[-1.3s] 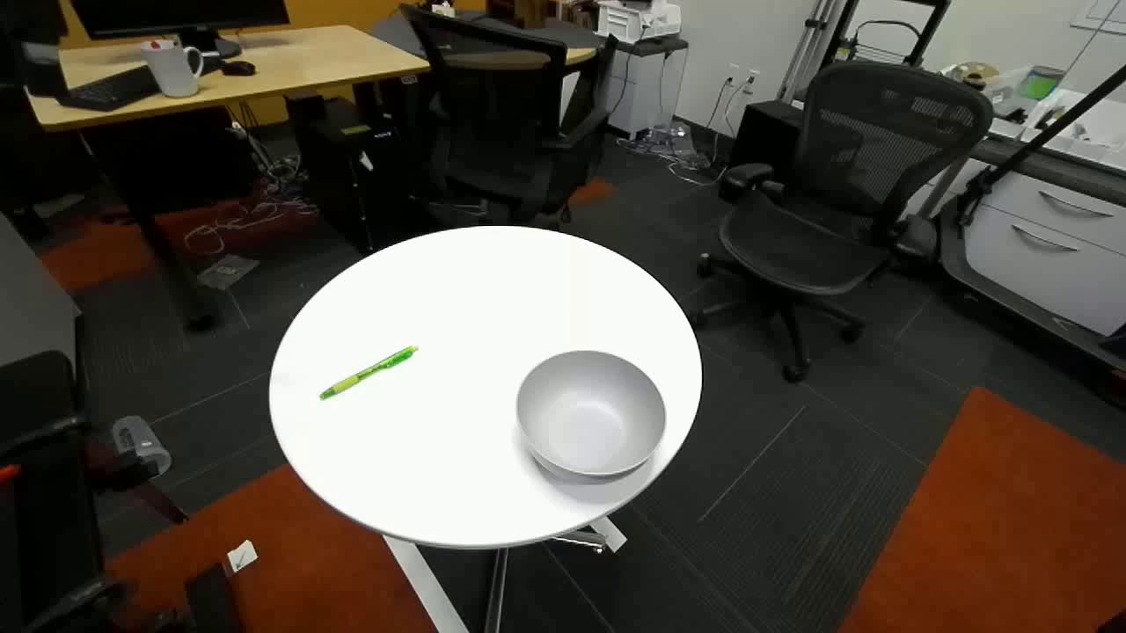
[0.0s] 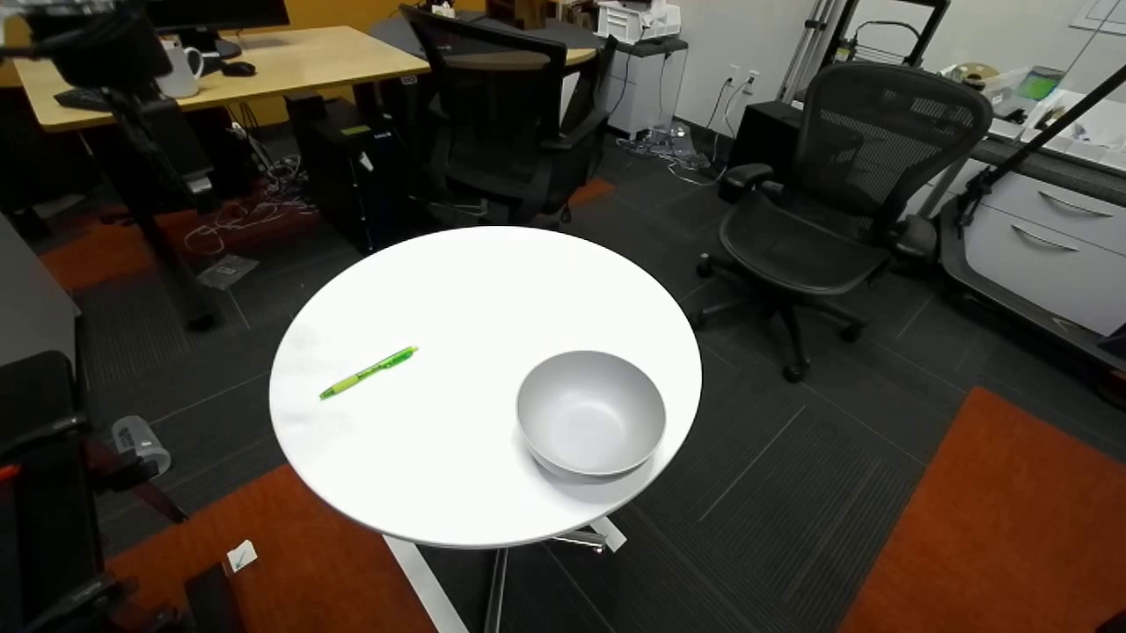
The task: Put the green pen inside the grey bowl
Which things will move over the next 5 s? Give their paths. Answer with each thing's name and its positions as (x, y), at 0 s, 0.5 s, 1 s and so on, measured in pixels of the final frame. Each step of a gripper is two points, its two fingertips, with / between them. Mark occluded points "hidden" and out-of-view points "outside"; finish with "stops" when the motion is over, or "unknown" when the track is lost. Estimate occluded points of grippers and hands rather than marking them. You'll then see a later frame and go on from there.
green pen: (368, 373) (368, 373) (368, 373) (368, 373) (368, 373) (370, 370) (371, 357) (407, 310) (482, 292) (538, 320) (585, 362)
gripper: (215, 207)/(182, 185) (294, 286)/(272, 254) (334, 334)/(317, 299) (368, 362)/(352, 325) (383, 379)/(366, 340) (392, 368)/(383, 351) (392, 359)/(387, 349) (428, 305)/(423, 295) (506, 286)/(503, 274) (562, 327)/(562, 314) (602, 383)/(603, 368)

